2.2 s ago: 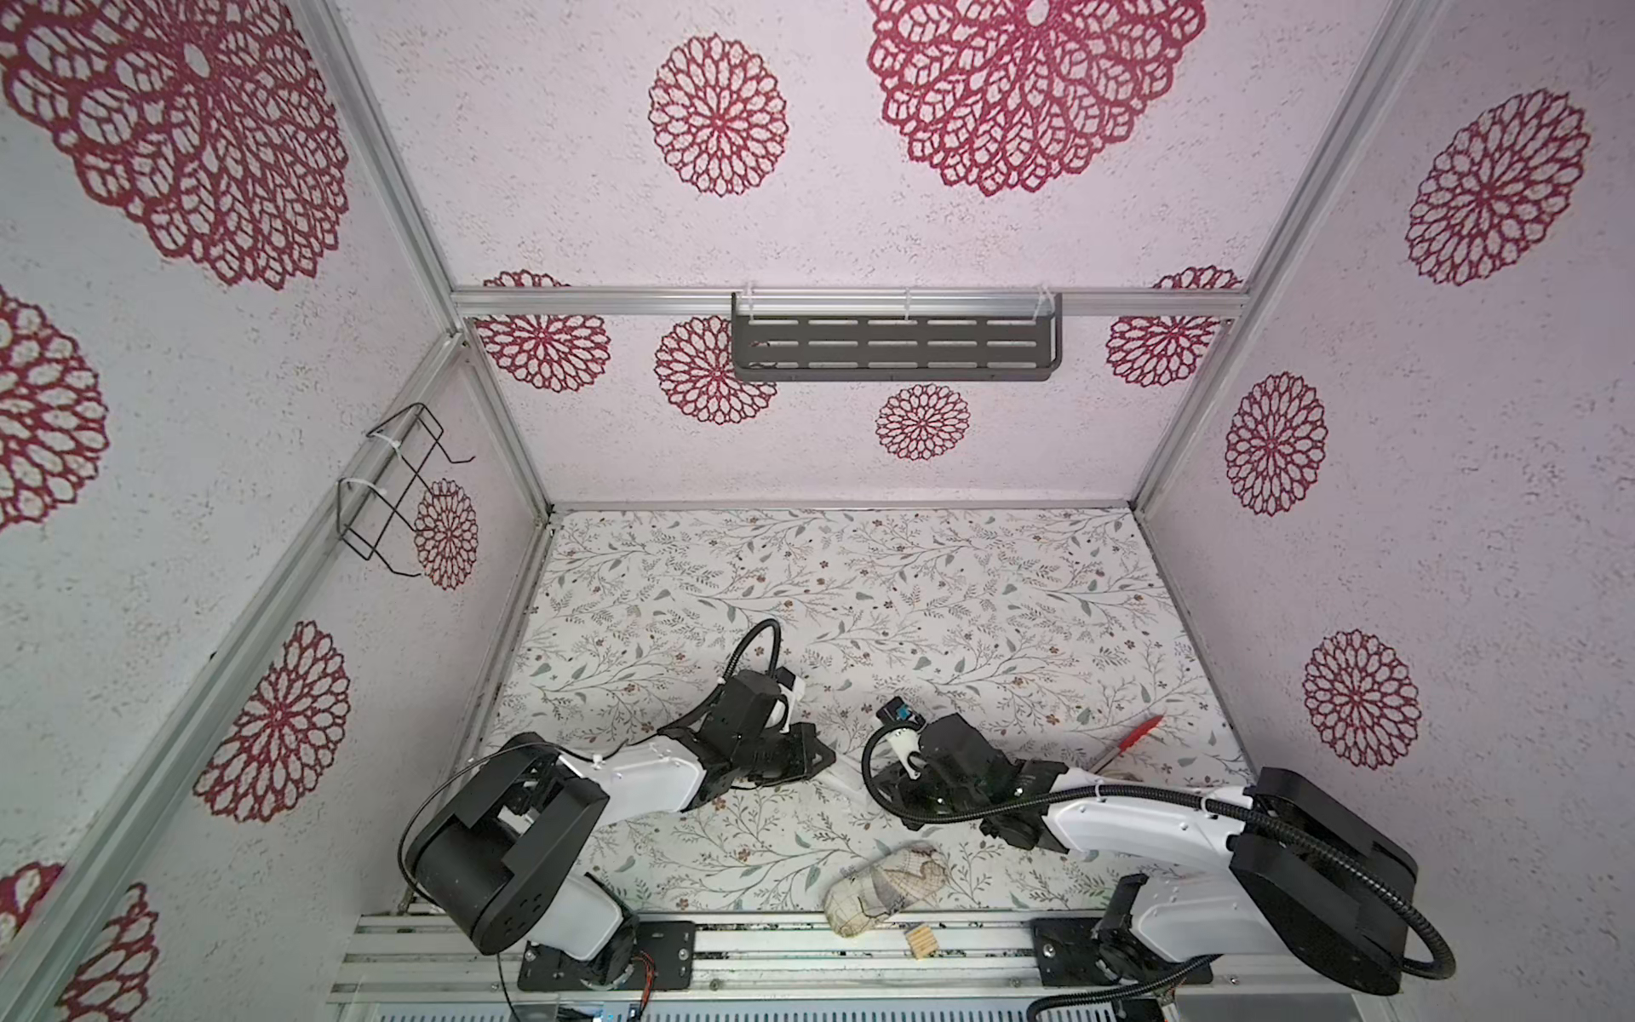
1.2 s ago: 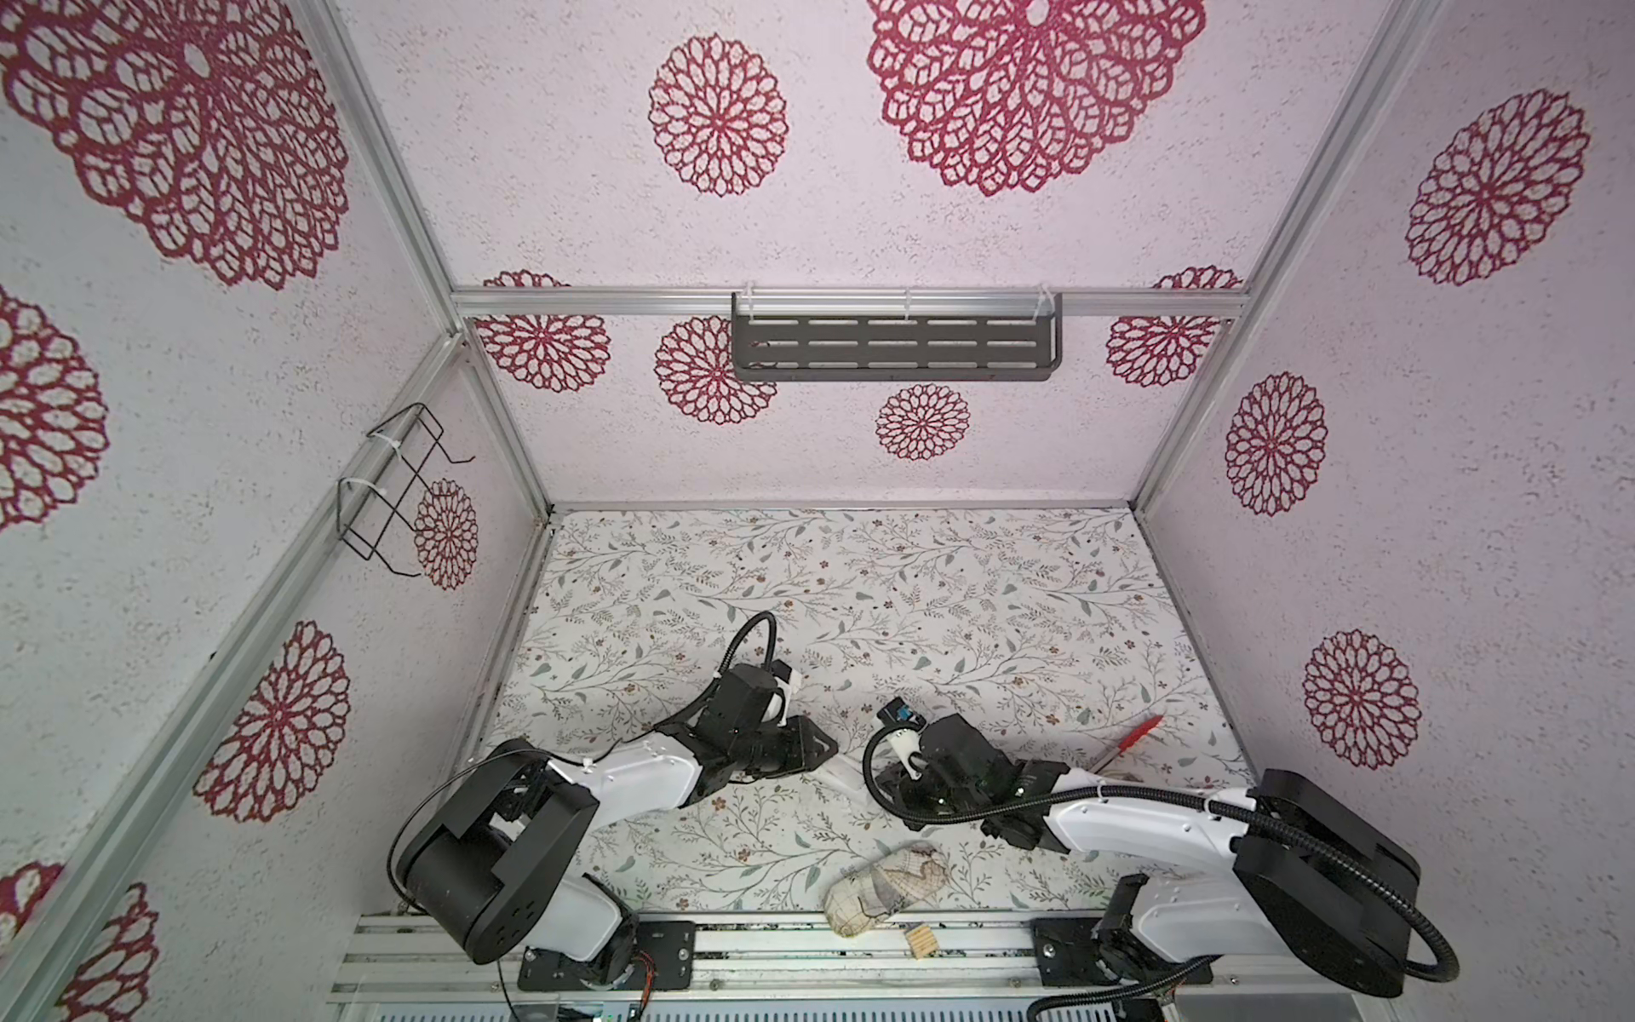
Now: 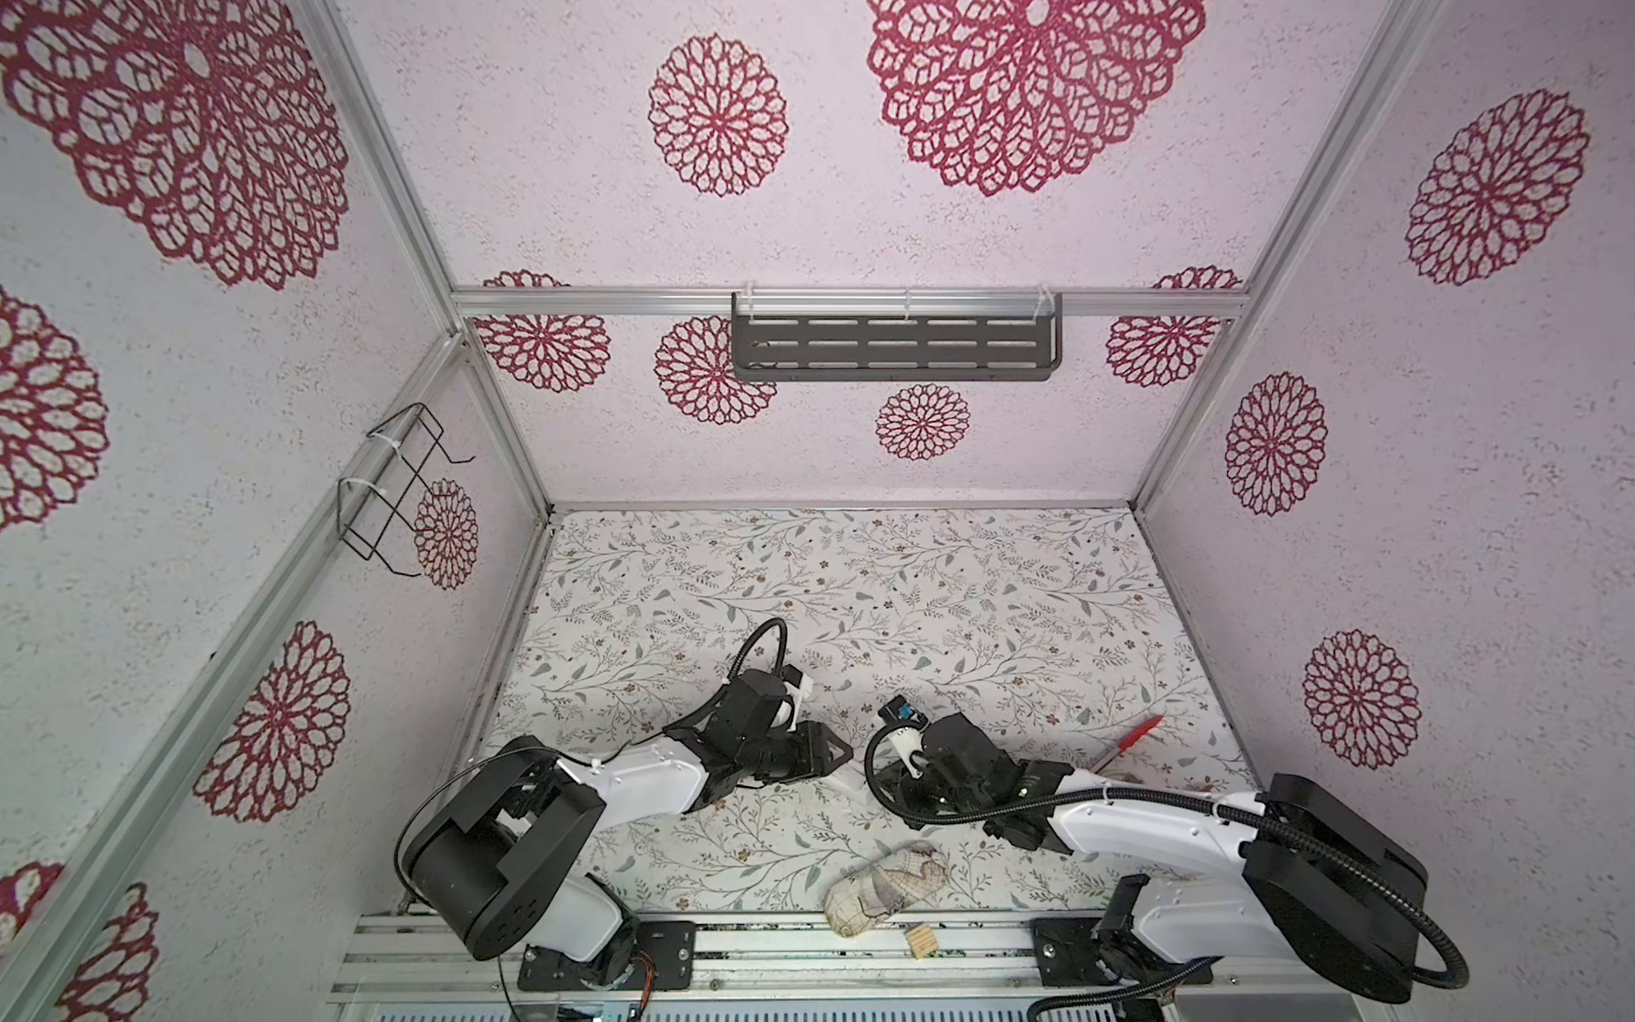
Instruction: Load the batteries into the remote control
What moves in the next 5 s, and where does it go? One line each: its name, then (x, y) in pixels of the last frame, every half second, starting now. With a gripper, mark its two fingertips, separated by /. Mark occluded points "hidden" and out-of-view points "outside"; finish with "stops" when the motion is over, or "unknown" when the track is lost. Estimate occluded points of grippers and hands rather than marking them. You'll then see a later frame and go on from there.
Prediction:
robot's left gripper: (833, 760)/(853, 755) (819, 759)/(850, 751) (804, 747)/(840, 737) (715, 724)/(767, 706) (689, 730)/(742, 708) (687, 729)/(740, 707) (687, 728)/(739, 706) (699, 728)/(749, 707) (711, 735)/(762, 718) stops
robot's right gripper: (876, 781)/(881, 777) (876, 781)/(881, 777) (862, 807)/(872, 795) (823, 824)/(839, 798) (821, 822)/(838, 797) (815, 824)/(827, 803) (817, 817)/(826, 803) (832, 777)/(840, 762) stops

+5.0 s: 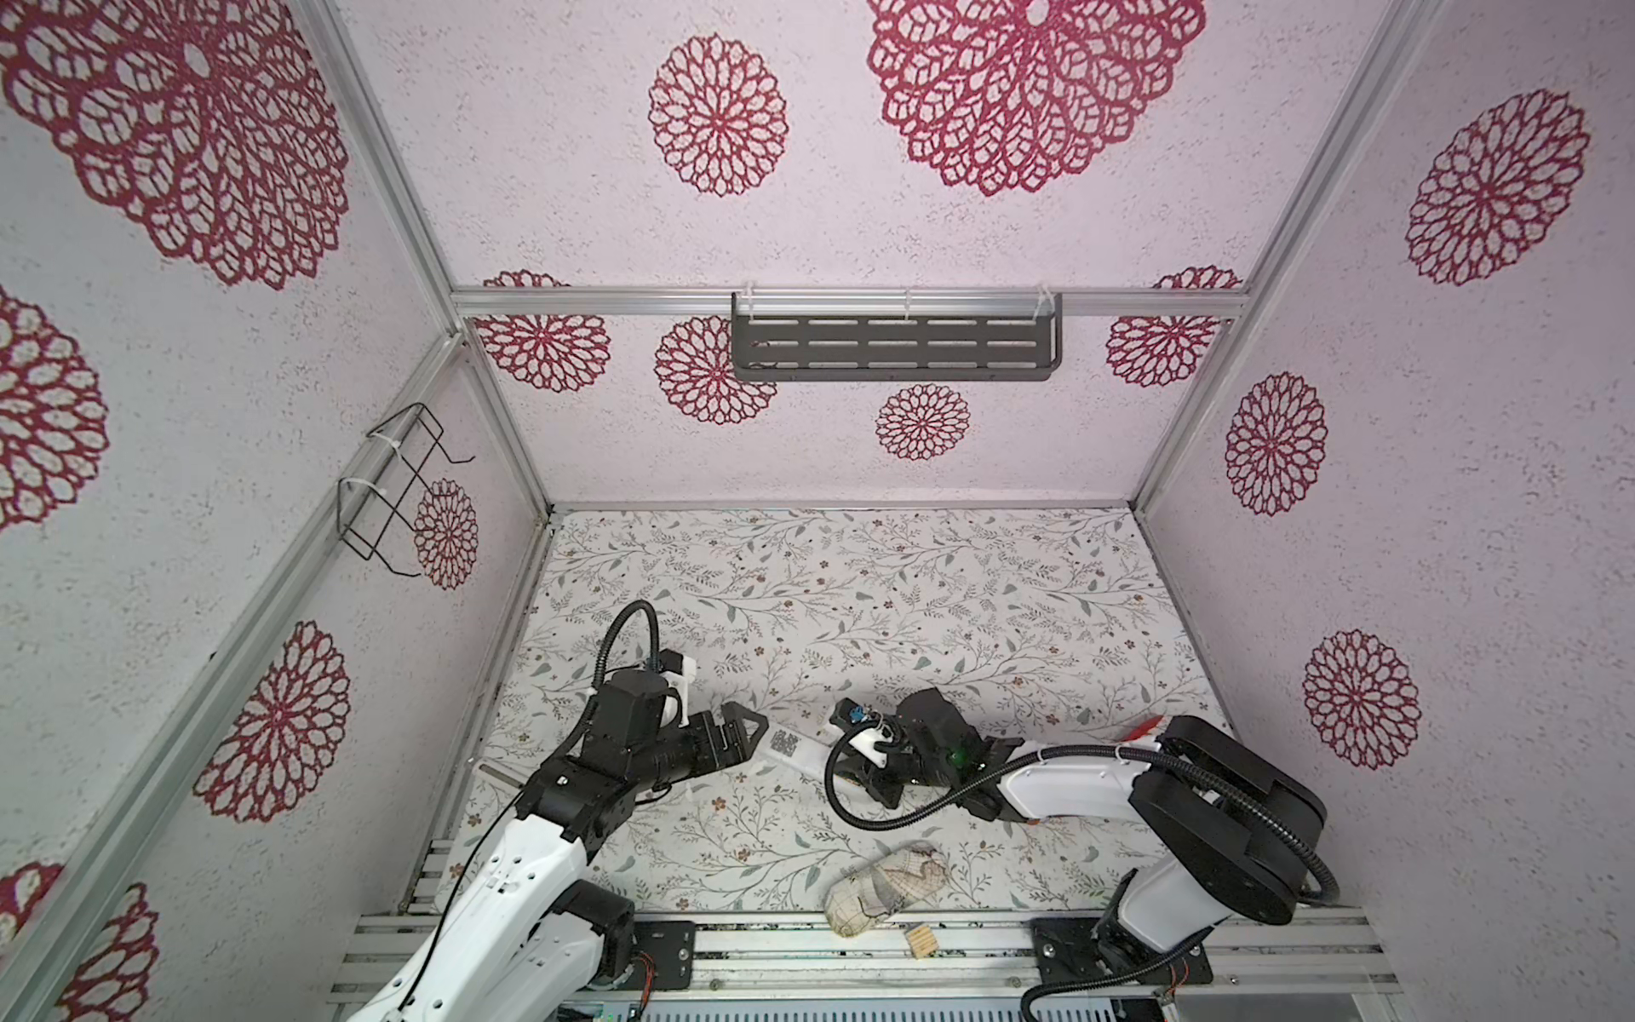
robot's left gripper: (716, 742)/(768, 724) (719, 742)/(769, 725) (719, 740)/(770, 723) (719, 740)/(770, 723) (723, 740)/(774, 724) (761, 739)/(803, 729) (762, 736)/(806, 726) (757, 736)/(804, 726) (752, 736)/(804, 726) (751, 735)/(802, 726) (739, 731)/(791, 724)
robot's right gripper: (834, 767)/(840, 753) (835, 771)/(841, 757) (836, 775)/(842, 758) (841, 782)/(848, 760) (841, 774)/(850, 752) (854, 776)/(858, 768) (848, 770)/(851, 763) (832, 764)/(836, 757) (847, 769)/(851, 764) (858, 789)/(881, 760) (849, 796)/(876, 750)

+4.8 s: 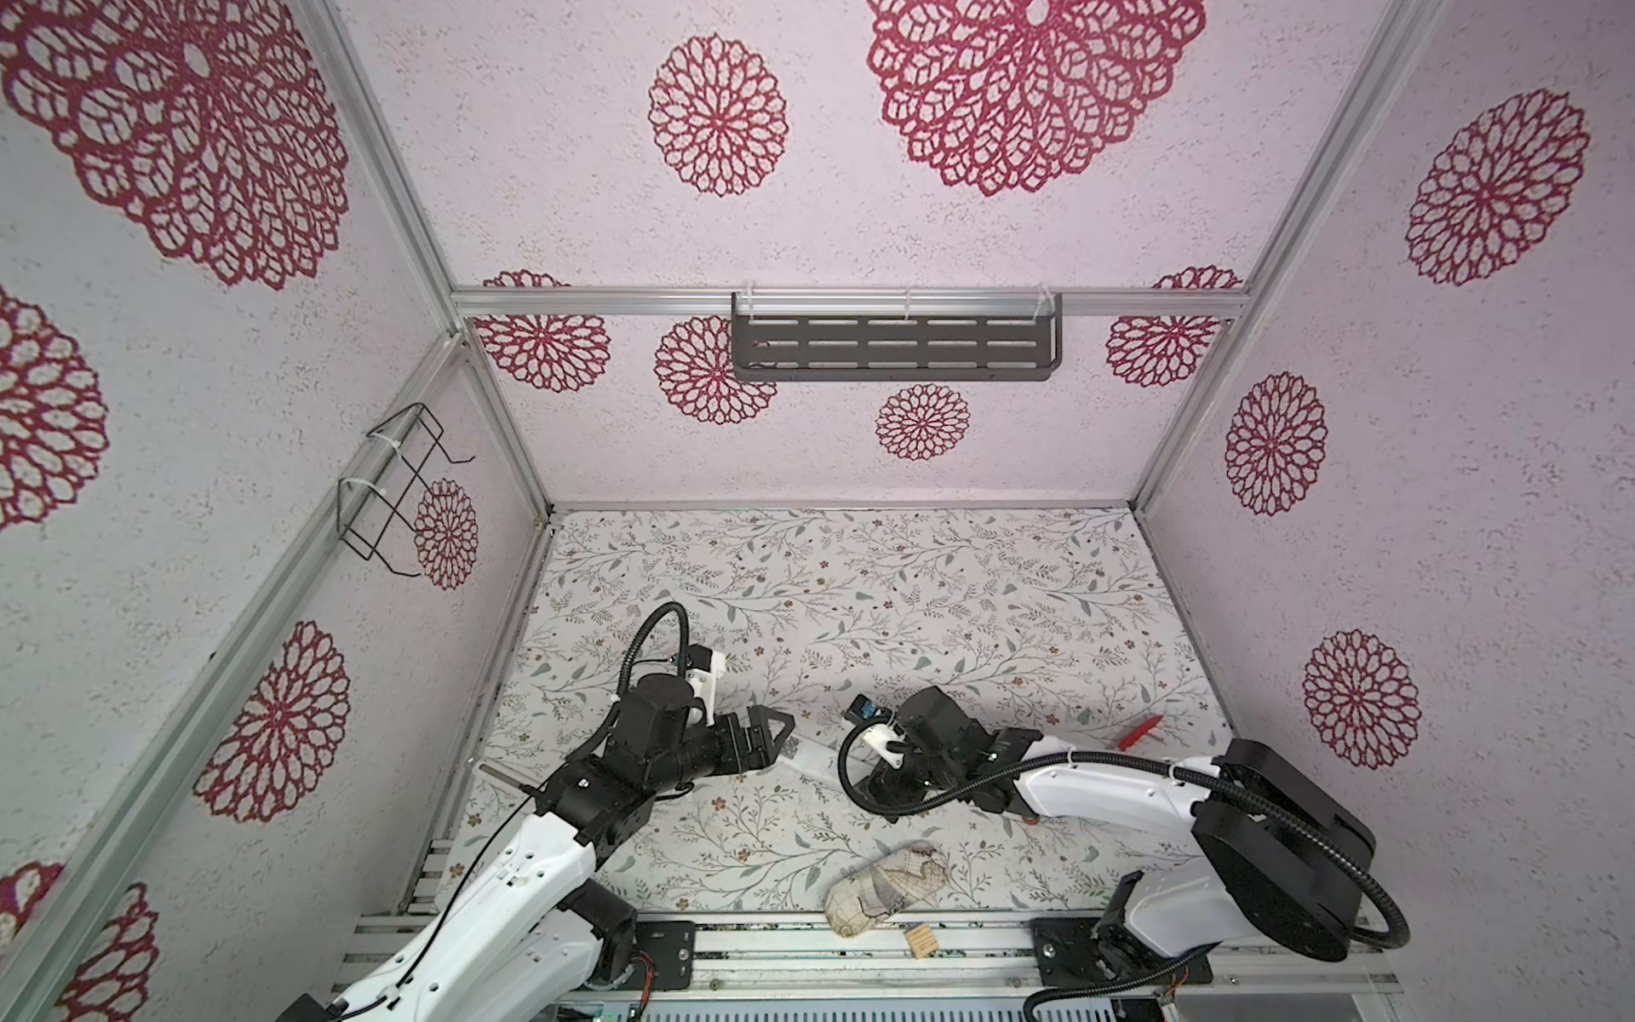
white remote control: (820, 764) (815, 759) (817, 754) (846, 724) (814, 647) (810, 654) (813, 657) (815, 655) (814, 645) (795, 674) (799, 690)
robot's left gripper: (743, 731)/(794, 723) (729, 732)/(782, 725) (728, 732)/(781, 724) (734, 718)/(785, 713) (770, 686)/(810, 707) (792, 648)/(825, 681) (809, 623)/(828, 665) (816, 630)/(824, 652) (805, 617)/(825, 627) (781, 666)/(813, 661) (786, 673)/(818, 672)
robot's right gripper: (852, 794)/(880, 750) (848, 798)/(872, 756) (846, 793)/(860, 765) (838, 768)/(856, 746) (843, 700)/(856, 687) (846, 701)/(848, 686) (847, 704)/(844, 689) (849, 708)/(843, 690) (850, 703)/(868, 668) (900, 714)/(948, 681) (918, 738)/(969, 707)

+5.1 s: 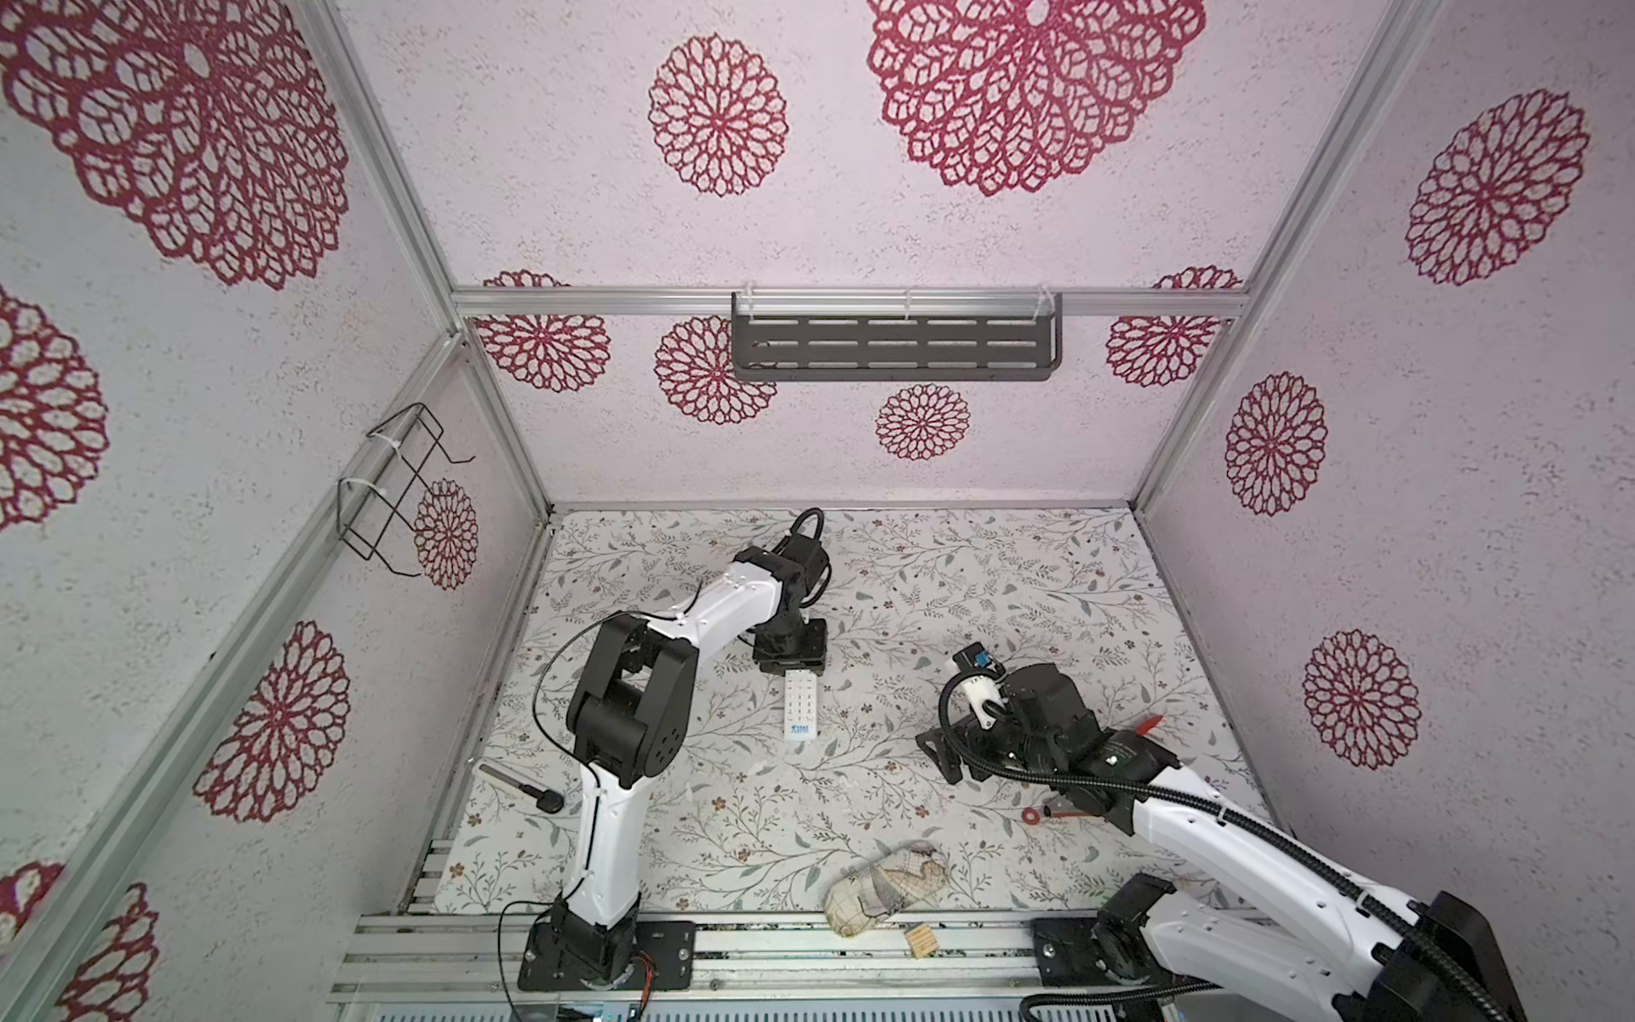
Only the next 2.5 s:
robot's left gripper: (789, 673)/(821, 672) (802, 674)/(839, 670) (723, 603)/(782, 594) (565, 666)/(632, 651) (562, 649)/(626, 633) (545, 641)/(609, 618)
robot's right gripper: (919, 740)/(970, 710) (924, 743)/(975, 717) (971, 672)/(1036, 653) (1016, 665)/(1078, 655) (1022, 647)/(1085, 639) (1052, 648)/(1117, 654)

